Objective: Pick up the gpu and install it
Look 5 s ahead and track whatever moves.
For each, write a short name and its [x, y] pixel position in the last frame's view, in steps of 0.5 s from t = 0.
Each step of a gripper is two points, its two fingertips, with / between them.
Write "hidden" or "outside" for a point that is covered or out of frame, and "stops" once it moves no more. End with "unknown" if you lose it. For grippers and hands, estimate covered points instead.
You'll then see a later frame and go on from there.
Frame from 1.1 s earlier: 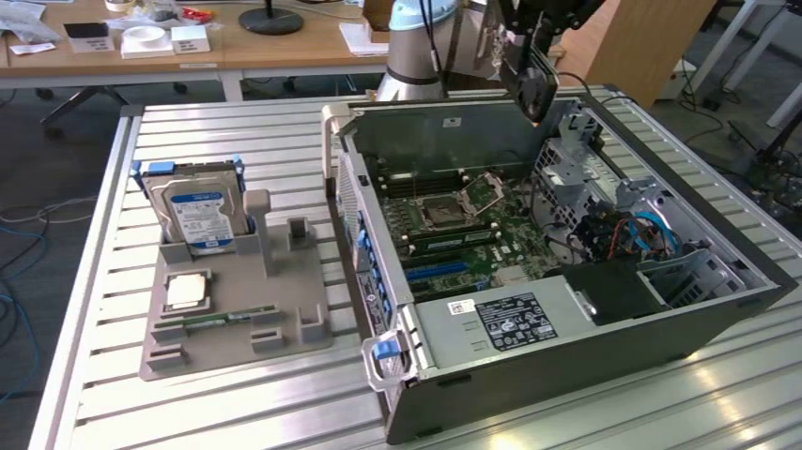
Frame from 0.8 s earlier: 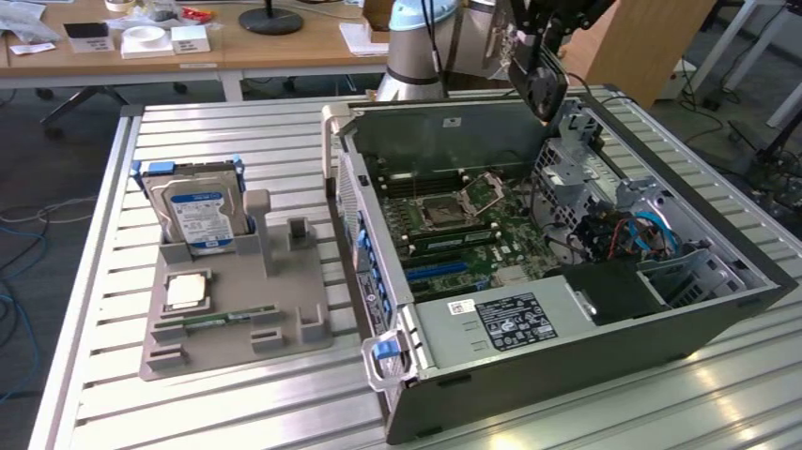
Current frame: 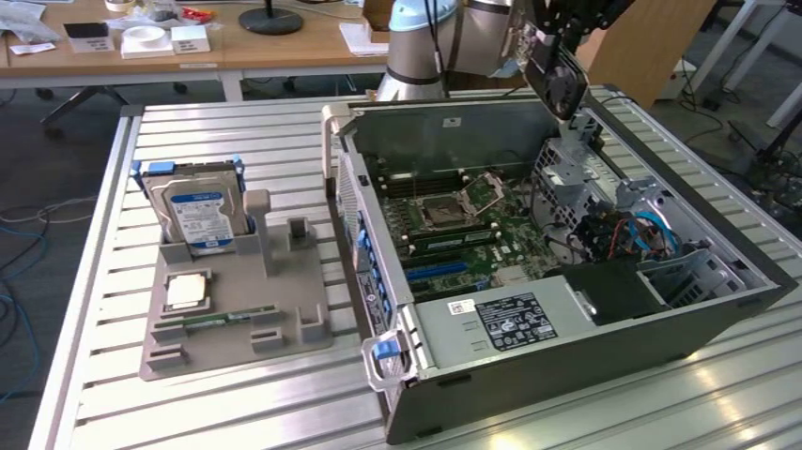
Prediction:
graphics card: [551, 65] [557, 65] [562, 64] [567, 64] [574, 64] [585, 64] [588, 67] [585, 71] [581, 79] [578, 85] [576, 87]
gripper: [556, 66]/[542, 67] [564, 66]/[550, 66] [564, 66]/[551, 66] [567, 66]/[553, 66] [577, 65]/[564, 66] [589, 65]/[576, 66] [593, 65]/[580, 66] [591, 70]/[578, 71] [588, 77]/[575, 78] [585, 85]/[572, 85] [583, 89]/[570, 89]

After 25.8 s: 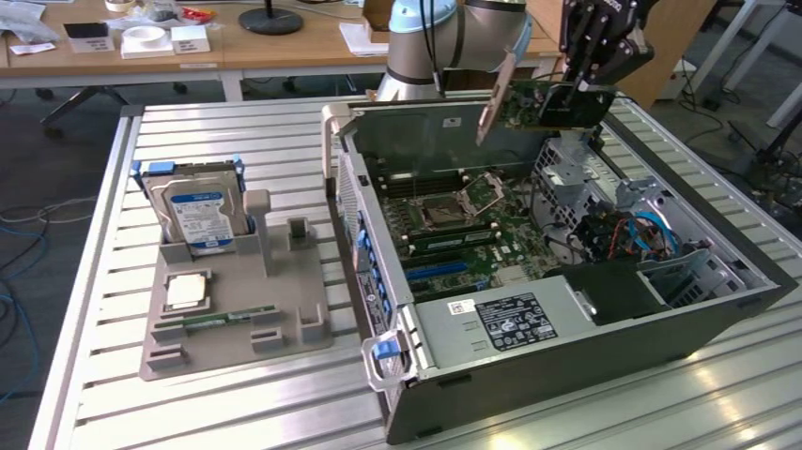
graphics card: [548, 104] [547, 106] [547, 108] [544, 111] [541, 114] [538, 118] [536, 122] [534, 125] stops
gripper: [563, 98]/[570, 106] [563, 99]/[570, 107] [563, 101]/[570, 109] [559, 105]/[566, 113] [557, 107]/[564, 116] [556, 108]/[563, 116] [553, 113]/[560, 121] [549, 118]/[556, 126] [545, 122]/[552, 130] stops

